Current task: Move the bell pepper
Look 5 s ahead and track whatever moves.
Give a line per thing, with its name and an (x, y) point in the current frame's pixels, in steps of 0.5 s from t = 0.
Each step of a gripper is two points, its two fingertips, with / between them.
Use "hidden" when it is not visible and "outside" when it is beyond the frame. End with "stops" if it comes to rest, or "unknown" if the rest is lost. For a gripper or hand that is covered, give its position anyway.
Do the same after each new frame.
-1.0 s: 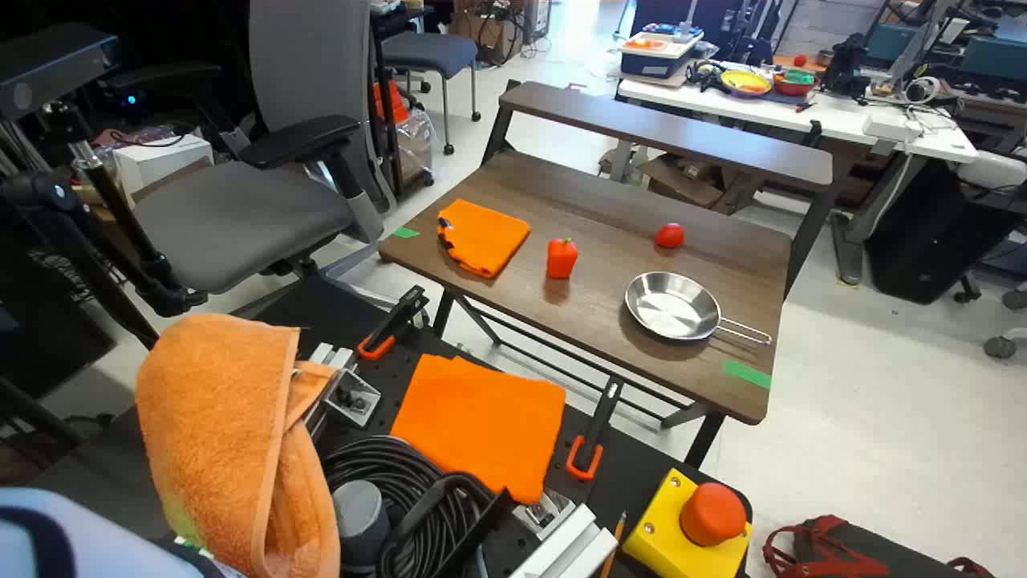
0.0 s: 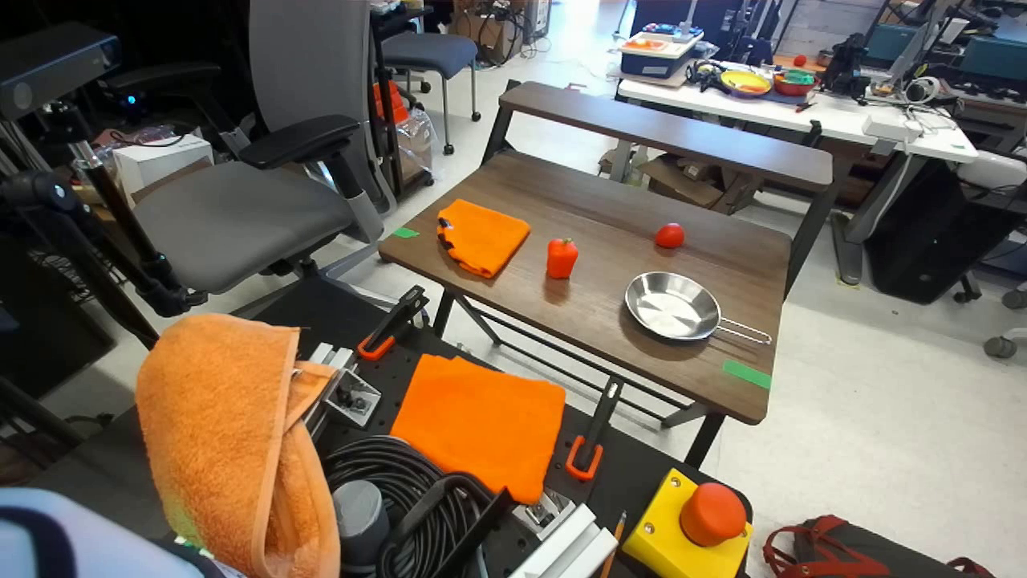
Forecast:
red-orange bell pepper: (562, 258) (562, 258) (562, 258) (562, 258) (562, 258) (562, 258) (562, 256) (567, 233) (572, 211) (592, 173) (598, 188)
gripper: outside outside (612, 90)/(538, 67) (599, 163)/(545, 141) (588, 202)/(544, 184) (586, 230)/(547, 216) (581, 249)/(544, 238) (577, 262)/(550, 254) (576, 241)/(558, 236) (605, 167)/(589, 160) (608, 185)/(597, 179)

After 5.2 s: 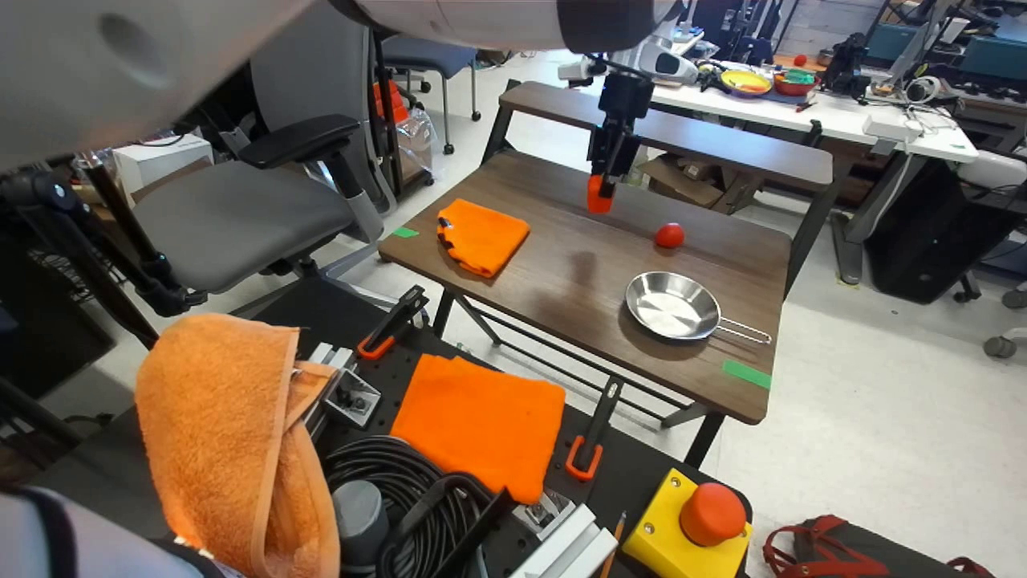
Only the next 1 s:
red-orange bell pepper: (600, 194) (606, 212) (605, 230)
gripper: (605, 198)/(595, 192) (610, 217)/(603, 210) (607, 233)/(601, 227)

